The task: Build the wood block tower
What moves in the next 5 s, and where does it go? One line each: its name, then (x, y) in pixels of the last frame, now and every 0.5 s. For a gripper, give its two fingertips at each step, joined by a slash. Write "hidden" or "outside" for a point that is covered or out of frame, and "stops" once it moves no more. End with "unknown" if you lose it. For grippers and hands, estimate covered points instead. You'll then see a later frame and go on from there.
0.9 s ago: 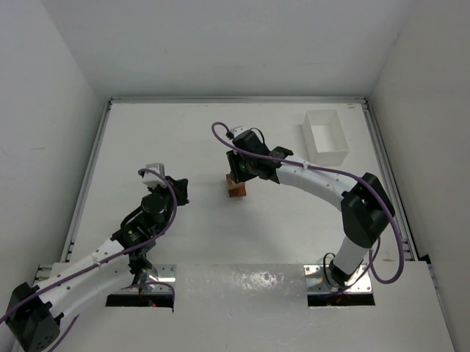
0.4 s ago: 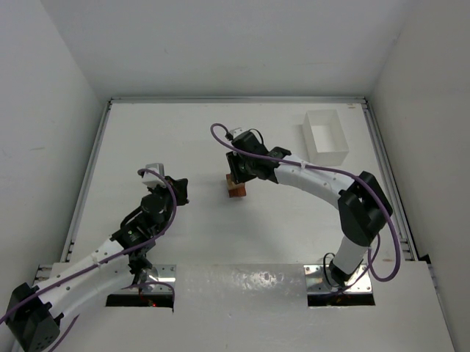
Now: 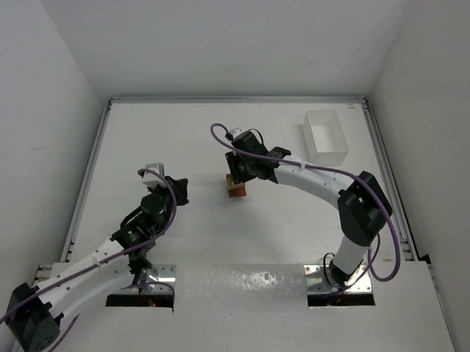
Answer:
reddish-orange triangular wood block: hidden hidden (245, 166) (245, 166) (246, 166) (249, 165) (261, 166) (266, 181) (261, 230) (258, 241) (257, 237)
robot's left gripper: (185, 178)/(185, 178) (185, 178)/(185, 178) (181, 176)/(181, 176) (183, 173)/(183, 173) (187, 169)/(187, 169) (187, 169)/(187, 169) (192, 161)/(192, 161) (208, 165)/(214, 166) (200, 181)/(205, 182) (204, 186)/(209, 187) (206, 185)/(211, 186)
robot's right gripper: (233, 177)/(240, 175) (232, 177)/(241, 174) (258, 148)/(259, 148) (256, 170)/(265, 166) (246, 170)/(256, 163) (243, 162)/(251, 157) (258, 164)/(263, 162) (261, 175)/(263, 175) (253, 230)/(256, 231) (252, 238)/(255, 239) (252, 229)/(260, 231)

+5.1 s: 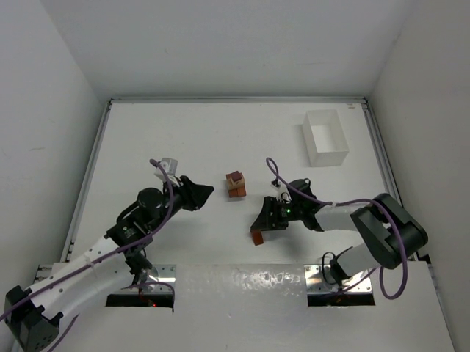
reddish-orange triangular wood block: (257, 236) (257, 236) (257, 236) (257, 238) (257, 238) hidden (236, 175) stops
robot's left gripper: (206, 185)/(211, 186) (205, 182)/(206, 182) (195, 177)/(196, 177) (195, 177)/(196, 177) (195, 176)/(195, 176) (187, 172)/(188, 173) (165, 167)/(166, 167) stops
robot's right gripper: (253, 228)/(261, 228) (274, 223)/(275, 222) (257, 231)/(271, 222) (253, 235)/(265, 227) (254, 235)/(260, 231) (236, 197)/(242, 194) (231, 170)/(236, 167) stops

